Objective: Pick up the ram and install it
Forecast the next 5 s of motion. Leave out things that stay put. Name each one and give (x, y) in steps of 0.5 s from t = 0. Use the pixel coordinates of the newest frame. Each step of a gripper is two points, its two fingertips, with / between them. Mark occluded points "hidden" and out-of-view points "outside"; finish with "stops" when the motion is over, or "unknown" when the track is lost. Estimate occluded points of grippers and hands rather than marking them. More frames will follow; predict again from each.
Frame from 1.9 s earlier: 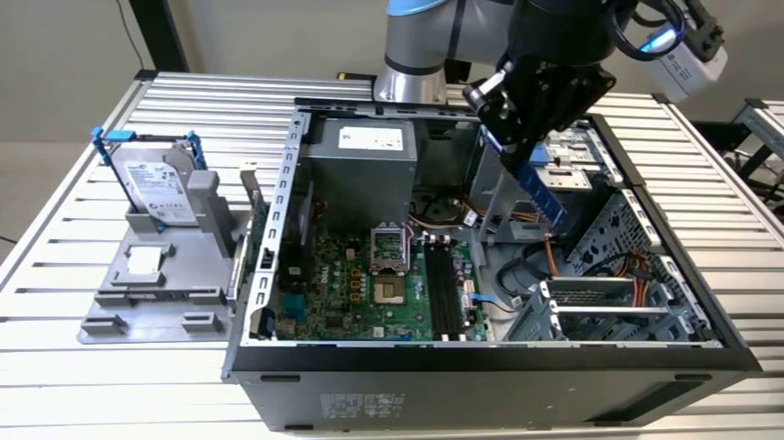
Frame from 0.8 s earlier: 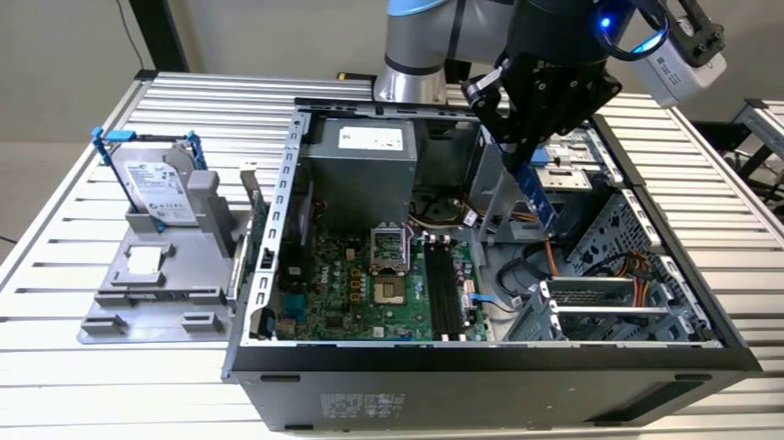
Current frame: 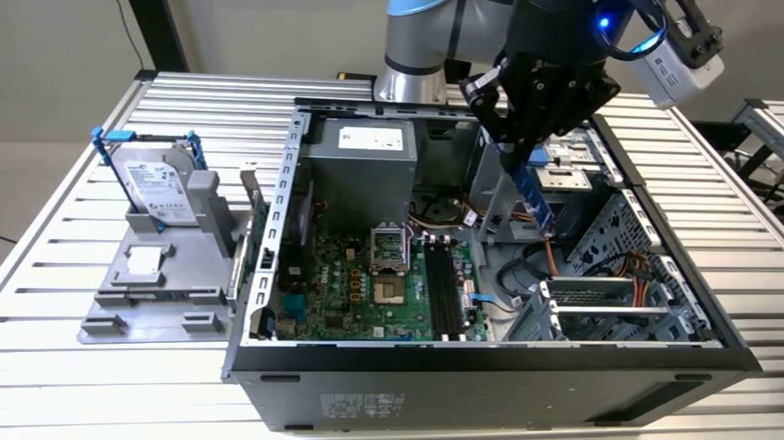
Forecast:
blue RAM stick: (519, 182) (518, 183) (516, 184) (515, 186) (513, 187) (512, 189) (511, 191) (509, 193) (507, 197) (505, 200) (503, 204)
gripper: (511, 166)/(511, 166) (509, 167)/(509, 167) (509, 168)/(509, 168) (508, 170)/(508, 170) (507, 174)/(507, 174) (505, 178)/(505, 178) (505, 178)/(505, 178) (505, 177)/(505, 177) (505, 179)/(505, 179) (503, 184)/(503, 184) (500, 190)/(500, 190)

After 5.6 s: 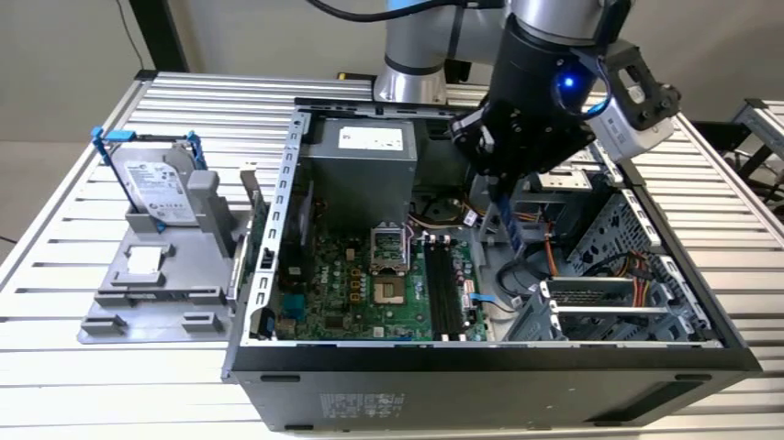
blue RAM stick: (501, 209) (500, 213) (498, 216) (496, 219) (494, 223) (491, 226) (488, 230) (485, 233) (482, 237) (480, 241) (477, 244)
gripper: (498, 197)/(498, 197) (497, 202)/(497, 202) (496, 204)/(496, 204) (494, 208)/(494, 208) (488, 213)/(488, 213) (485, 218)/(485, 218) (484, 218)/(484, 218) (481, 221)/(481, 221) (479, 227)/(479, 227) (477, 231)/(477, 231) (474, 234)/(474, 234)

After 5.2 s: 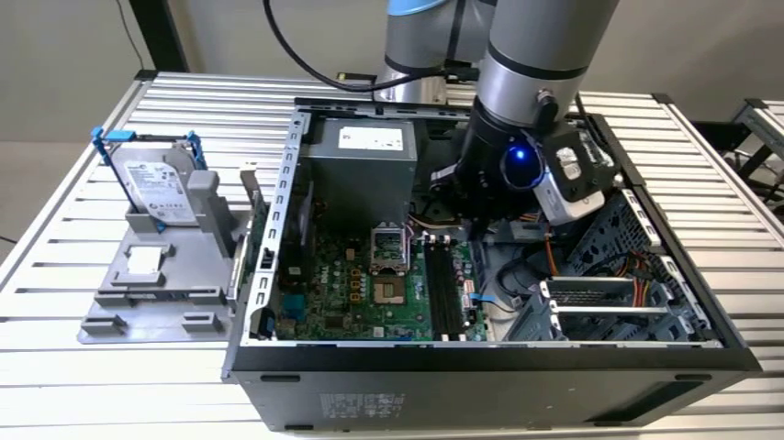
blue RAM stick: (477, 246) (474, 249) (473, 253) (470, 257) (469, 260) (467, 263) (466, 267) (464, 270) (464, 272) stops
gripper: (473, 235)/(473, 235) (471, 240)/(471, 240) (470, 244)/(470, 244) (468, 249)/(468, 249) (466, 253)/(466, 253) (464, 256)/(464, 256) (463, 260)/(463, 260) (462, 264)/(462, 264) (461, 265)/(461, 265) stops

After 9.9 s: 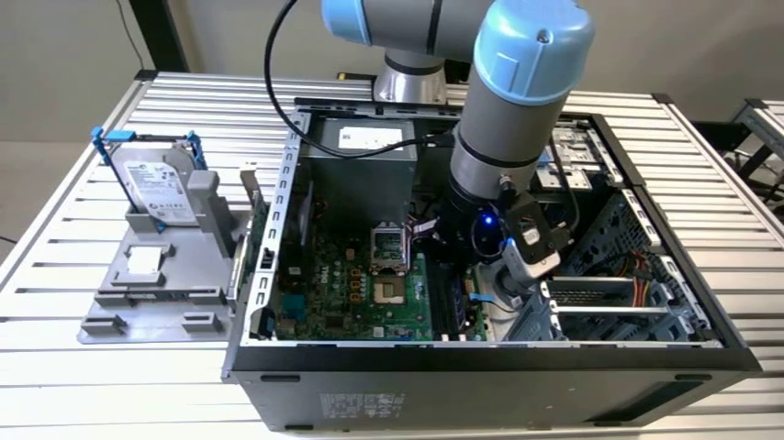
gripper: (488, 270)/(423, 269) (490, 265)/(424, 264) (495, 257)/(426, 255) (458, 262)/(458, 262) stops

